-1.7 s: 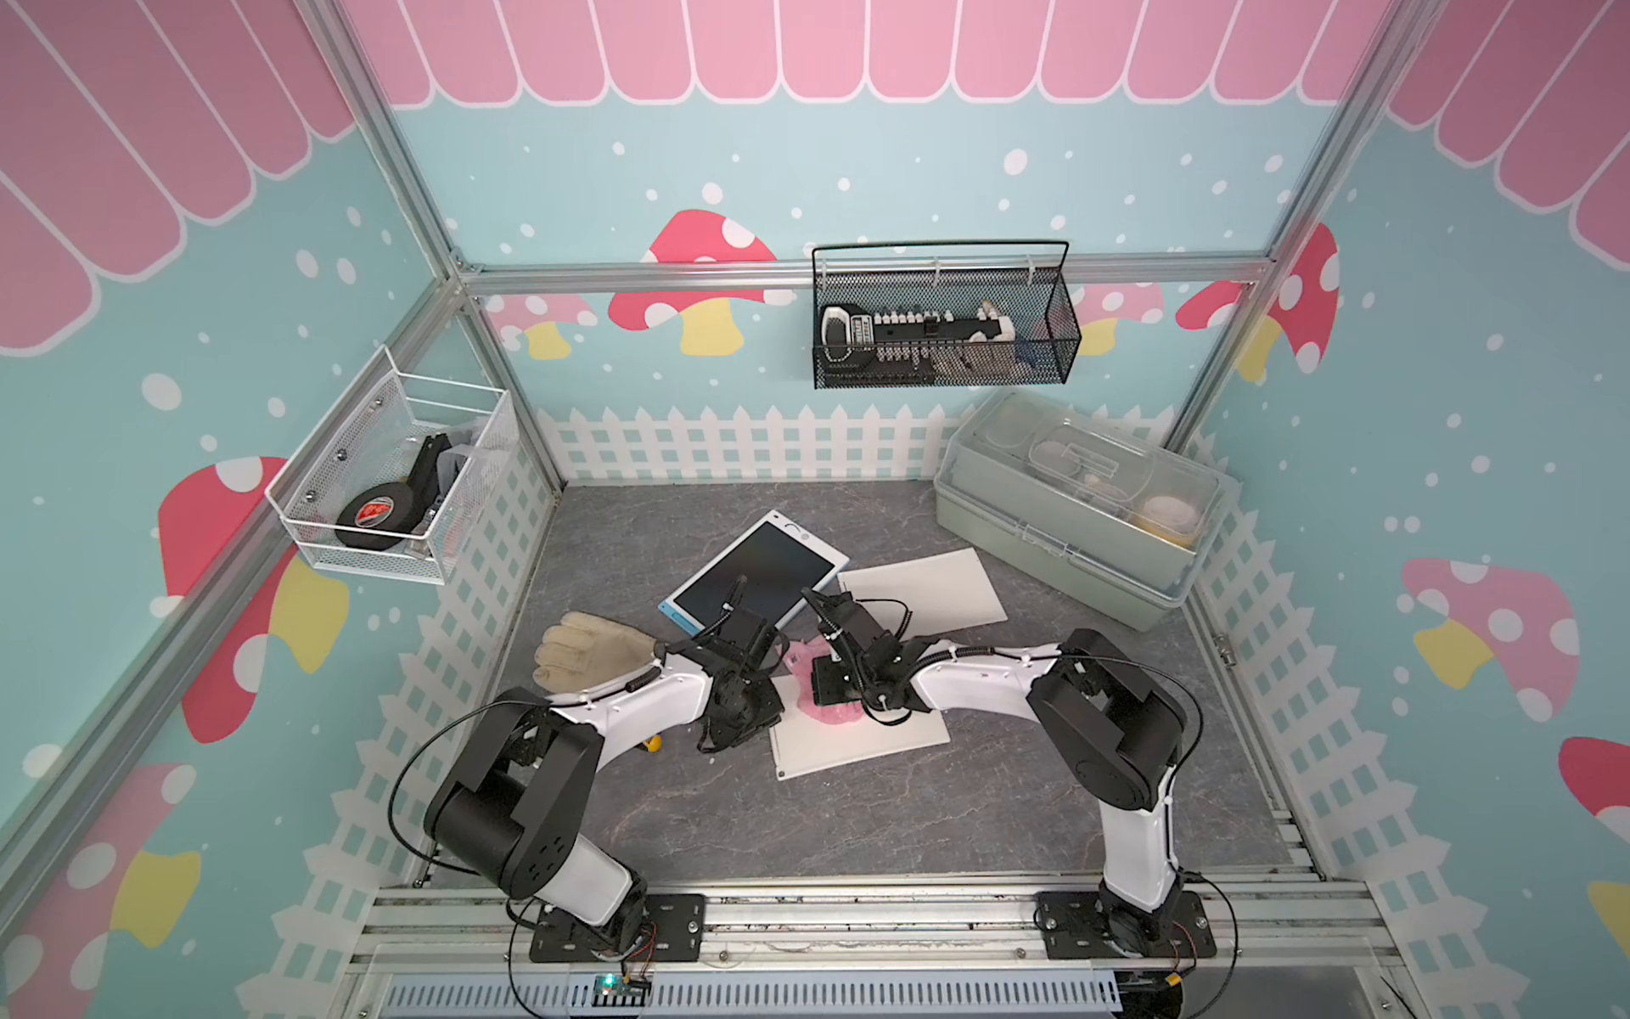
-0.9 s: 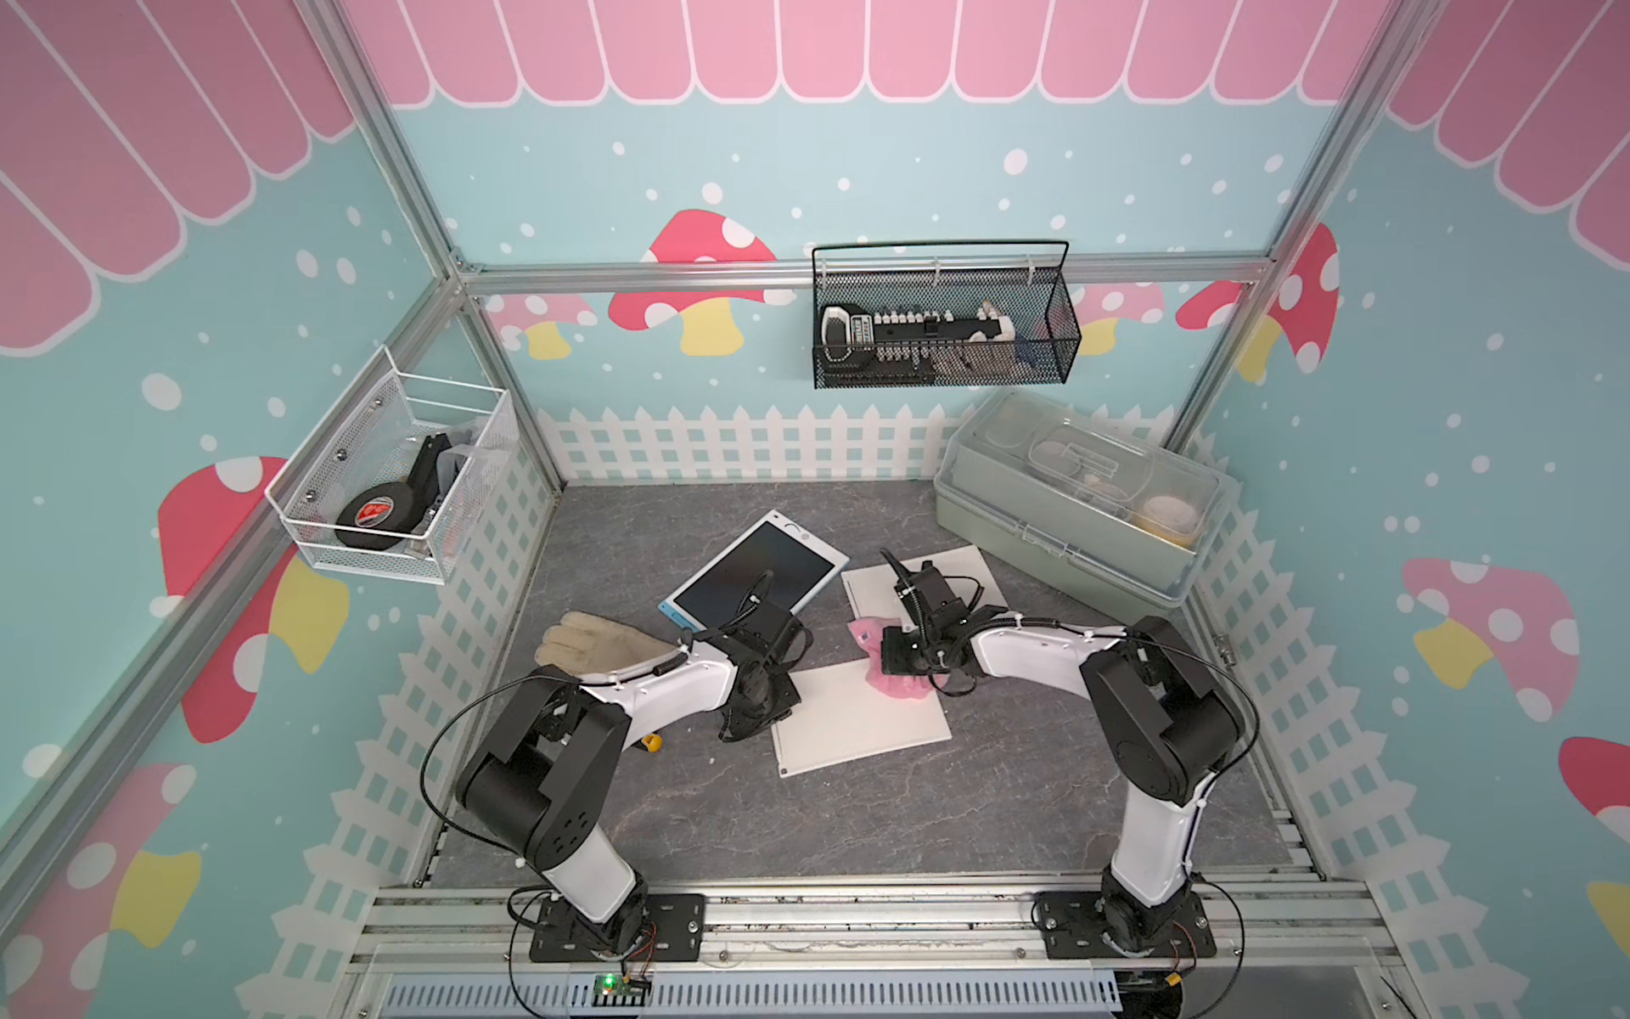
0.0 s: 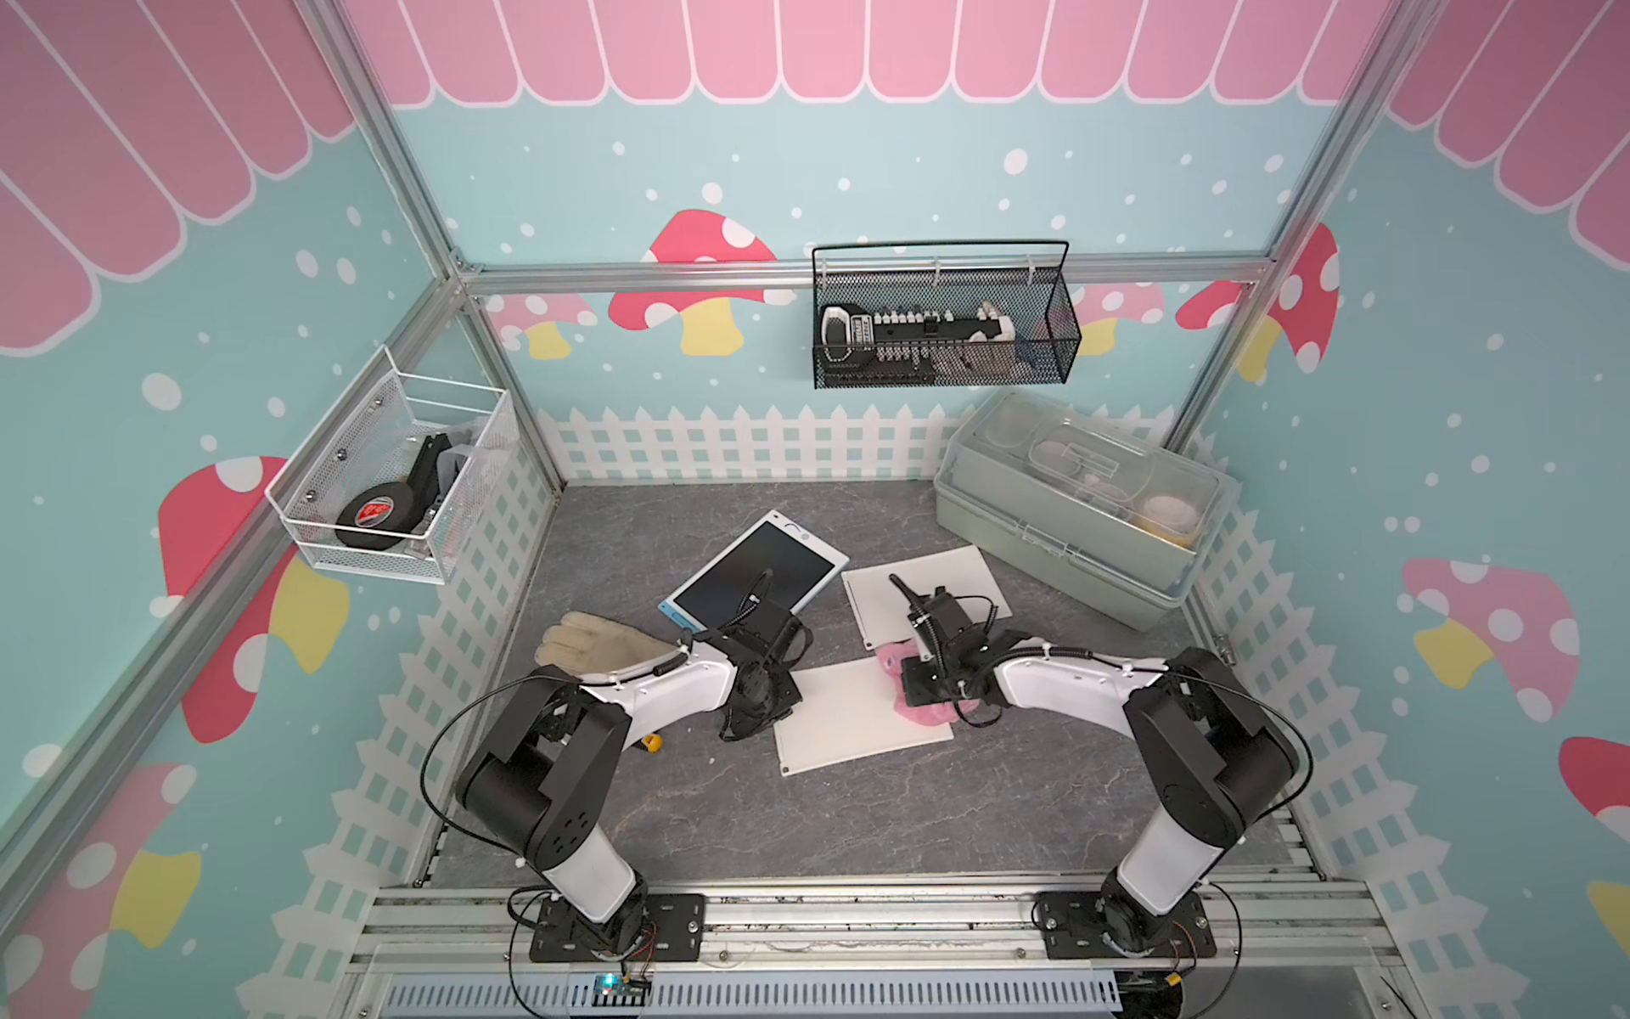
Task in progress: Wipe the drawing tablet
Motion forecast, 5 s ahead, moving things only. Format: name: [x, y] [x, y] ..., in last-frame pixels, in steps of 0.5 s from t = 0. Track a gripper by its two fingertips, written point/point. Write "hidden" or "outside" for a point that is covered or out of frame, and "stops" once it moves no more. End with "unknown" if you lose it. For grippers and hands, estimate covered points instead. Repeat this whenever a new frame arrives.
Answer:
pink cloth: [922, 685] [970, 693] [956, 696] [941, 699] [895, 700] [838, 697] [839, 678] [820, 661] [818, 659] [870, 646] [894, 667]
white tablet: [861, 711] [866, 708] [870, 706] [874, 704] [878, 702] [881, 701] [881, 700] [880, 700] [901, 690] stops
robot's left gripper: [772, 720]/[779, 716] [777, 717]/[784, 713] [779, 716]/[785, 712] [779, 715]/[785, 712] [788, 711]/[793, 708] [792, 708]/[797, 705] [767, 742]/[793, 729] [797, 744]/[820, 732] [810, 737]/[821, 731] [792, 743]/[809, 735] [806, 686]/[826, 676]
robot's right gripper: [913, 682]/[915, 682] [958, 691]/[961, 691] [885, 712]/[887, 712] [833, 711]/[835, 711] [852, 709]/[854, 709] [863, 677]/[865, 677] [852, 656]/[854, 657] [802, 664]/[805, 664] [814, 652]/[816, 652] [821, 643]/[823, 644] [900, 688]/[902, 689]

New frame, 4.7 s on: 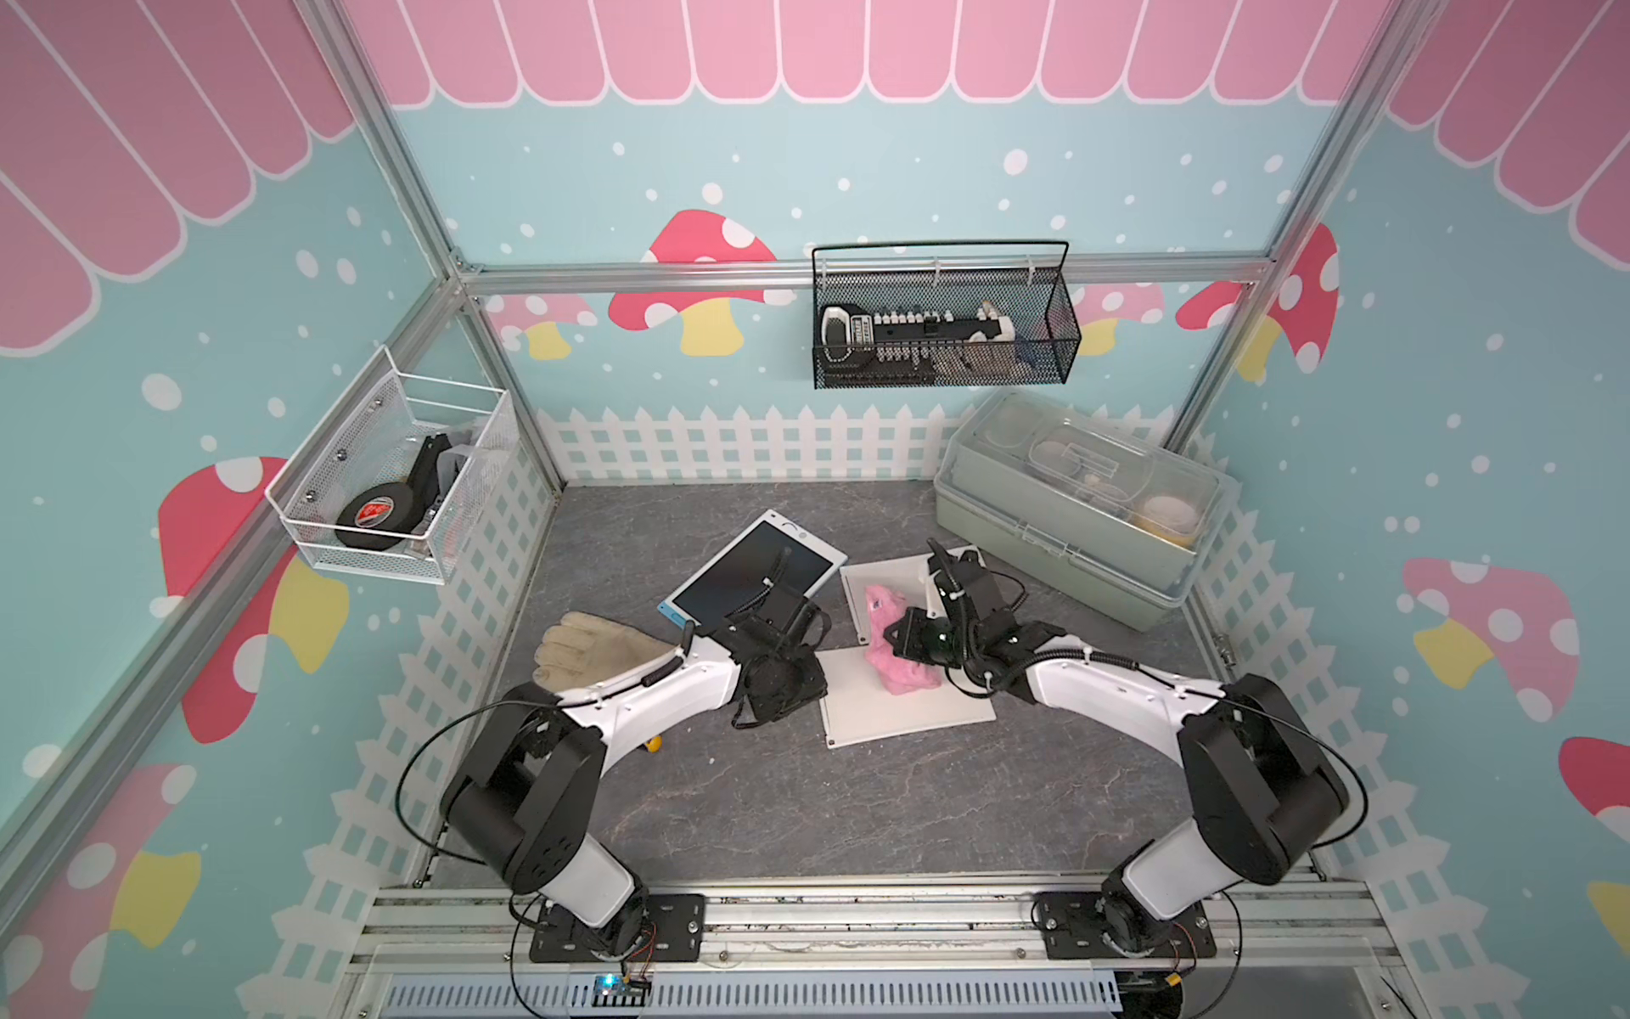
pink cloth: [899, 639] [889, 690] [876, 703] [851, 708] [993, 670] [1034, 706] [1079, 747] [1069, 759] stops
white tablet: [907, 690] [907, 690] [899, 693] [899, 693] [899, 693] [907, 690] [983, 673] stops
robot's left gripper: [799, 701]/[821, 689] [809, 686]/[824, 680] [813, 687]/[819, 685] [813, 687]/[819, 685] [814, 679]/[841, 666] [825, 706]/[854, 693] [906, 690]/[935, 678] [794, 648]/[823, 625] [691, 672]/[714, 641] [694, 629]/[715, 599] [689, 632]/[712, 602]
robot's right gripper: [887, 632]/[889, 633] [877, 685]/[879, 686] [864, 697]/[866, 698] [836, 698]/[838, 698] [982, 661]/[985, 662] [1023, 692]/[1026, 693] [1073, 718]/[1077, 720] [1052, 719]/[1090, 732] [935, 600]/[971, 600] [831, 537]/[859, 539] [816, 541]/[845, 546]

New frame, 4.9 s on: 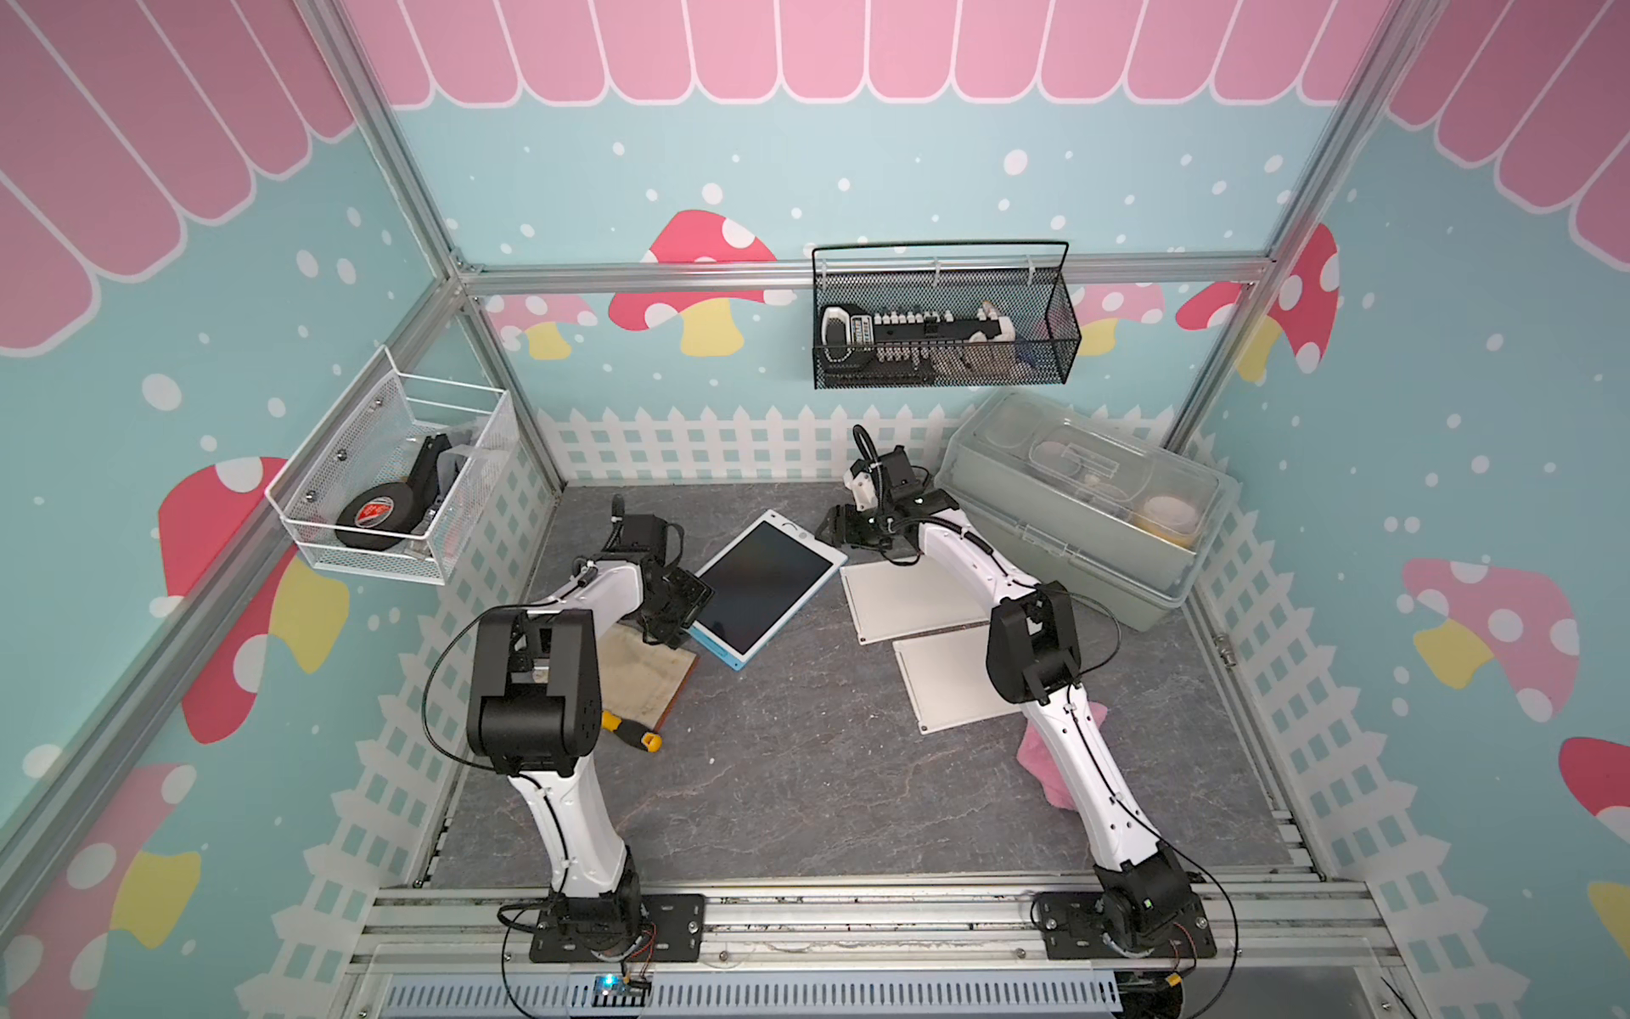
blue-edged drawing tablet with black screen: [754, 586] [758, 581] [762, 576] [767, 571] [765, 556] [763, 541] [767, 541] [779, 563] [792, 585] [806, 618] [818, 665]
robot's left gripper: [690, 631]/[712, 601] [692, 625]/[714, 595] [698, 614]/[719, 584] [698, 609]/[719, 579] [694, 579]/[713, 550] [687, 562]/[707, 533] [687, 561]/[706, 533] [694, 566]/[714, 538] [711, 600]/[733, 571] [724, 642]/[748, 613] [729, 700]/[758, 672]
robot's right gripper: [817, 533]/[845, 538] [815, 539]/[840, 545] [802, 543]/[820, 549] [850, 530]/[875, 536] [834, 538]/[856, 545] [826, 524]/[845, 535] [829, 556]/[848, 568] [834, 579]/[854, 590] [856, 605]/[877, 616] [876, 630]/[899, 641] [888, 684]/[913, 693]

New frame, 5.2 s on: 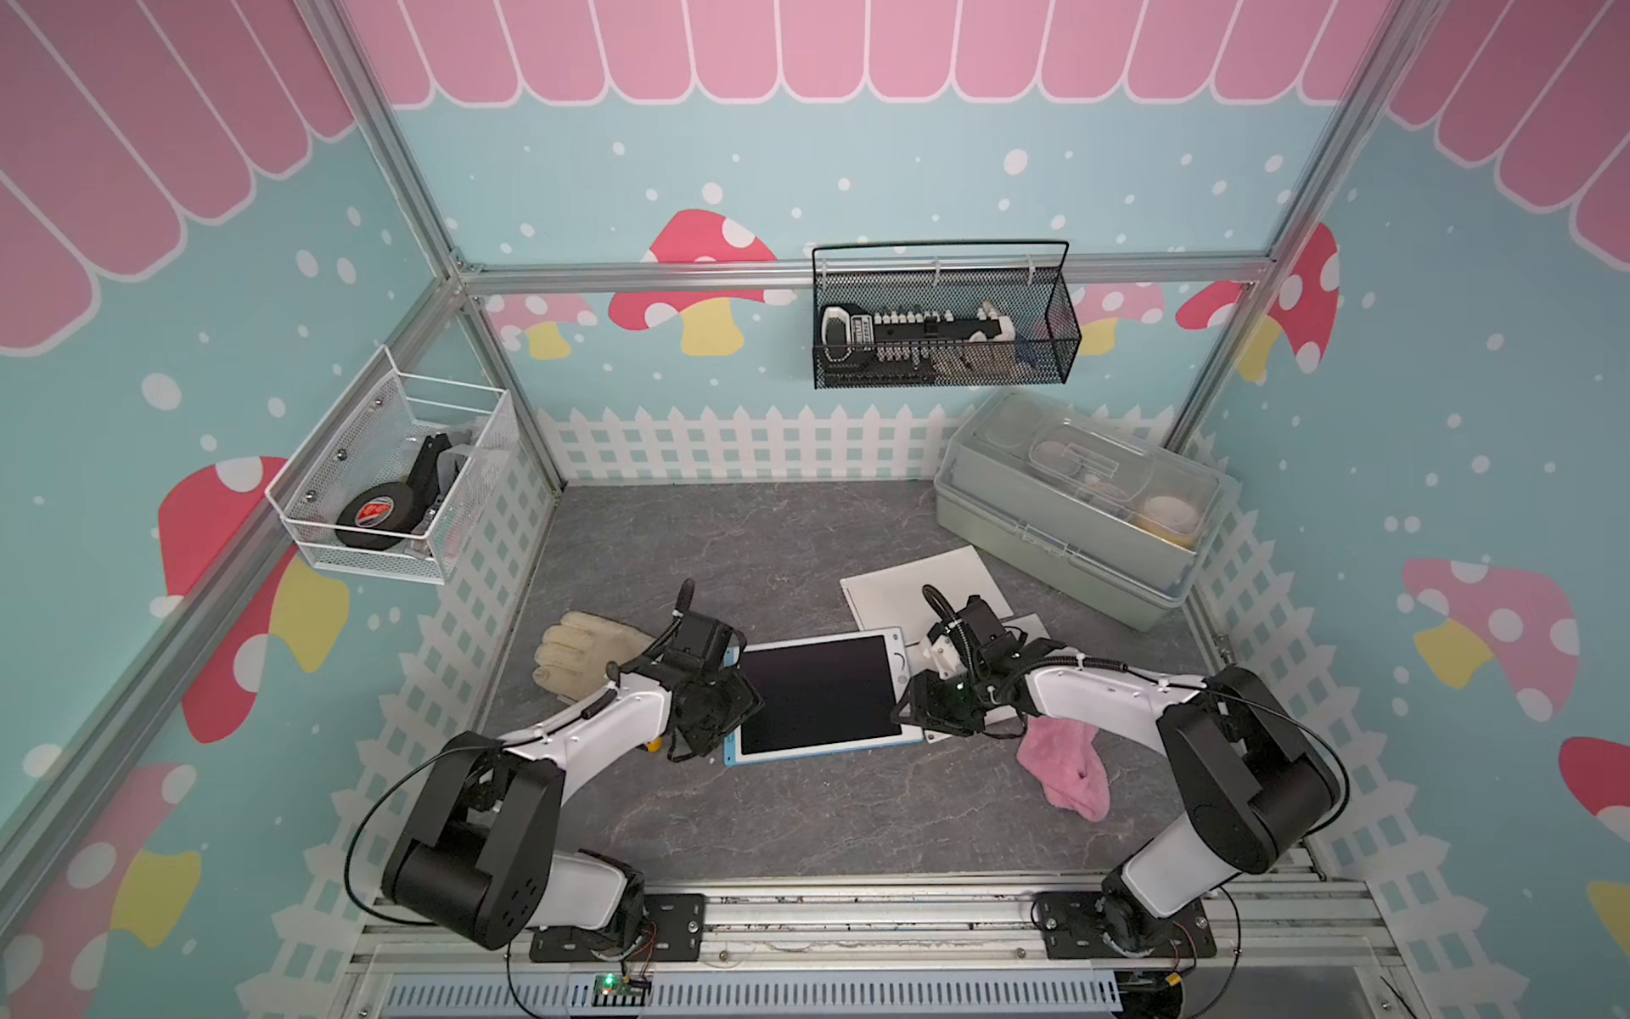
pink cloth: [1065, 752] [1065, 752] [1065, 752] [1065, 752] [1065, 752] [1063, 752] [956, 717] [824, 674] [793, 671] [847, 664] [852, 665]
blue-edged drawing tablet with black screen: [820, 695] [815, 729] [812, 731] [823, 734] stops
robot's left gripper: [729, 732]/[760, 703] [722, 776]/[756, 746] [720, 783]/[753, 754] [728, 786]/[762, 757] [721, 770]/[756, 744] [717, 770]/[733, 760] [719, 768]/[731, 762] [722, 764]/[732, 759] stops
robot's right gripper: [891, 716]/[917, 724] [890, 747]/[918, 753] [886, 752]/[916, 755] [893, 744]/[930, 743] [1035, 724]/[1085, 742] [1056, 763]/[1064, 767] [1026, 704]/[1030, 704] [853, 680]/[856, 679] [787, 687]/[789, 686] [883, 668]/[886, 668] [853, 669]/[856, 668]

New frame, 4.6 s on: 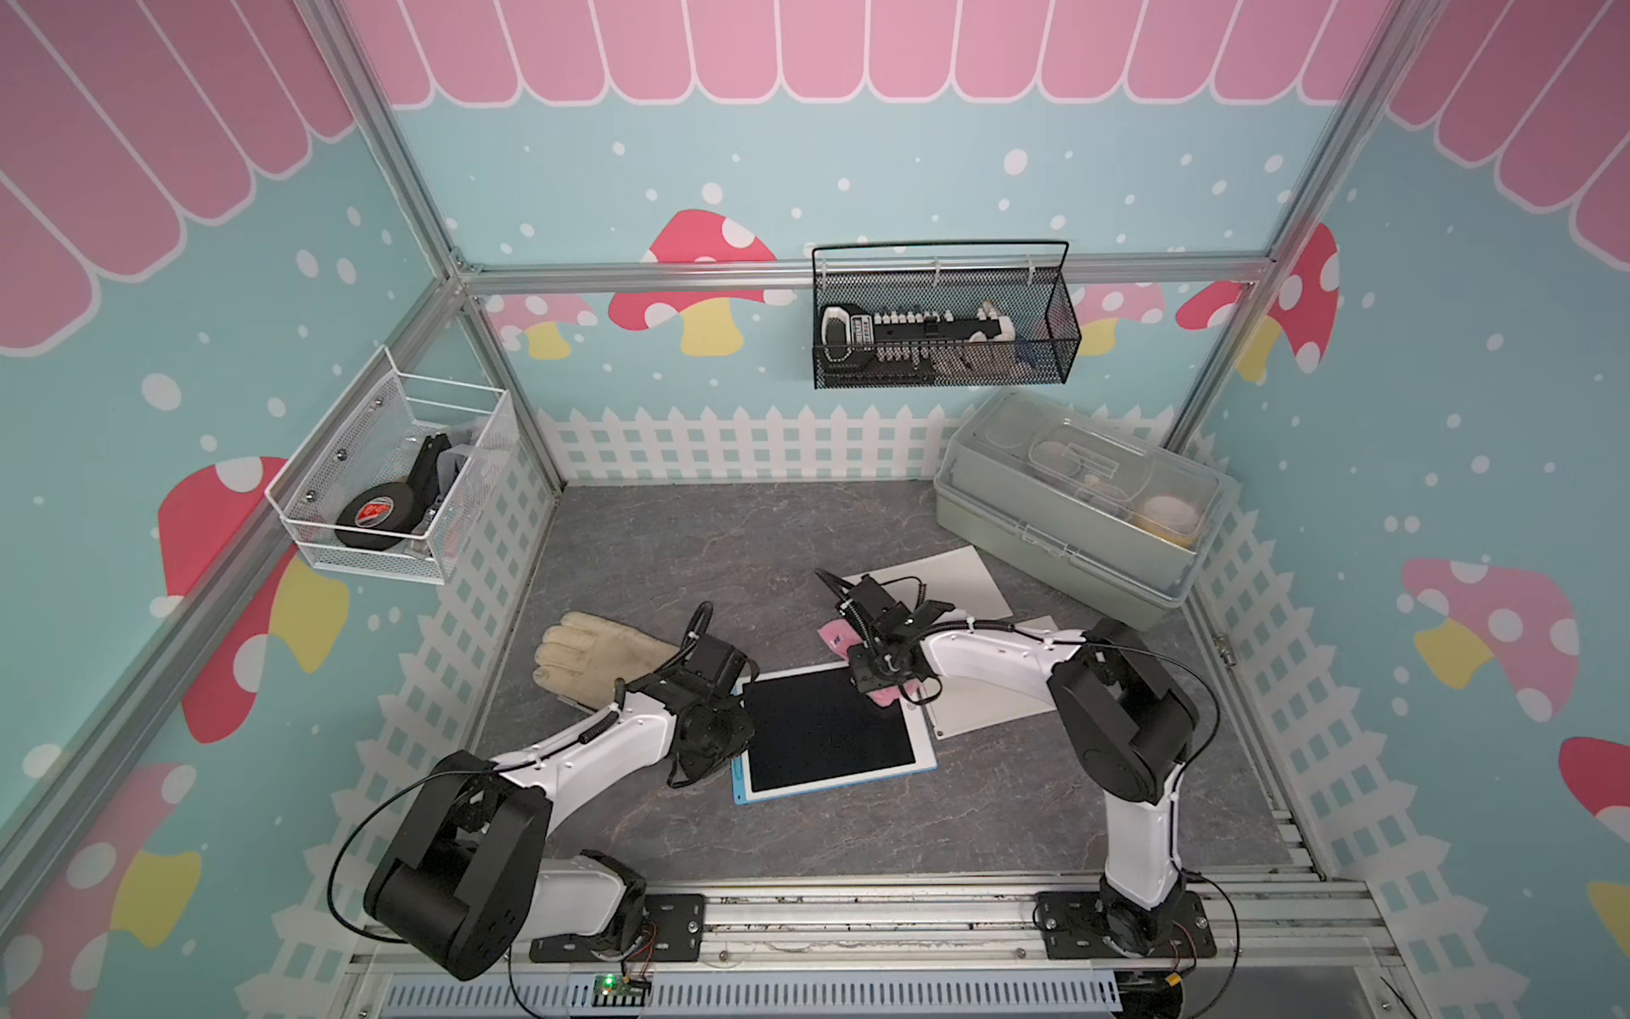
pink cloth: [861, 662] [850, 666] [838, 673] [874, 674] [879, 684] [853, 715] [907, 721] [858, 739] [785, 744] [855, 701] [798, 669]
robot's right gripper: [871, 670]/[873, 670] [890, 662]/[893, 661] [858, 683]/[860, 682] [858, 689]/[861, 688] [853, 705]/[856, 704] [897, 713]/[900, 713] [909, 733]/[912, 732] [870, 753]/[873, 753] [785, 760]/[788, 759] [819, 718]/[822, 718] [801, 679]/[803, 679]

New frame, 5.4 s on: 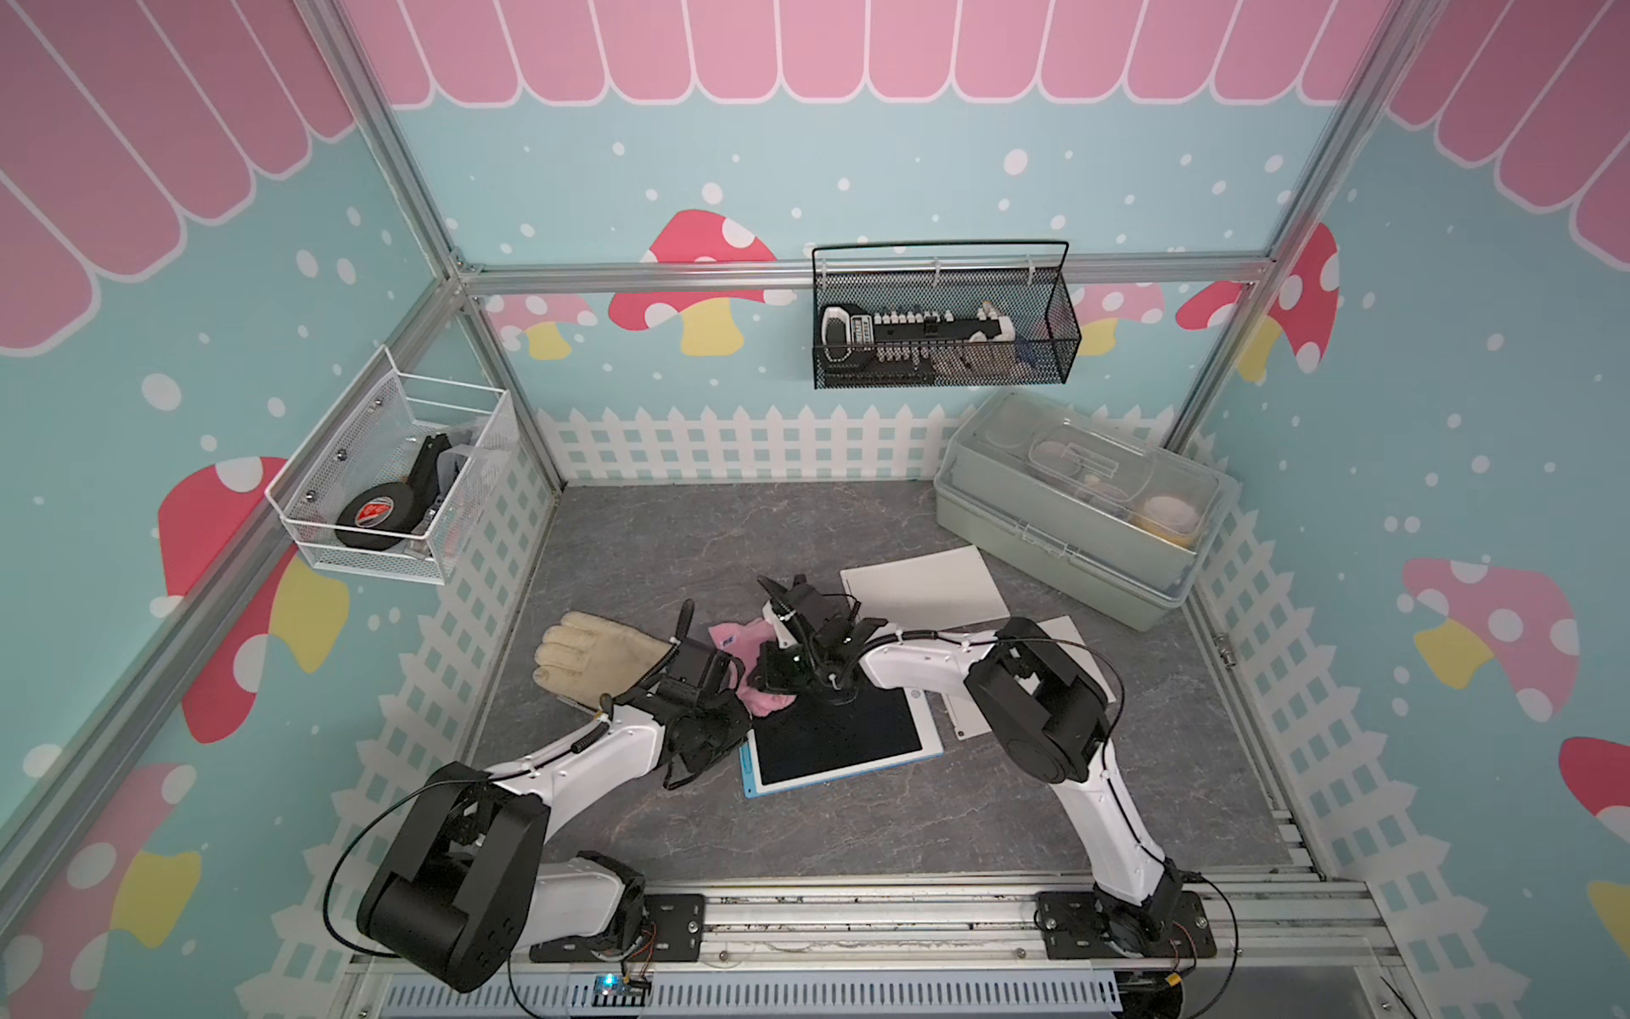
pink cloth: [751, 667] [784, 672] [816, 677] [794, 696] [759, 718] [755, 727] [754, 745] [803, 733] [849, 717] [797, 729] [790, 723]
robot's left gripper: [738, 740]/[743, 737] [739, 739]/[744, 736] [719, 736]/[739, 720] [729, 702]/[744, 692] [734, 699]/[742, 693] [735, 698]/[742, 693] [734, 699]/[741, 694] [735, 698]/[742, 693] [736, 697]/[742, 693] [736, 691]/[752, 680] [727, 758]/[738, 750]
robot's right gripper: [752, 679]/[755, 679] [731, 681]/[734, 681] [811, 683]/[813, 683] [823, 703]/[826, 703] [751, 720]/[754, 720] [770, 725]/[772, 725] [778, 745]/[781, 744] [780, 758]/[783, 758] [860, 729]/[863, 730] [793, 741]/[796, 741] [772, 741]/[775, 740]

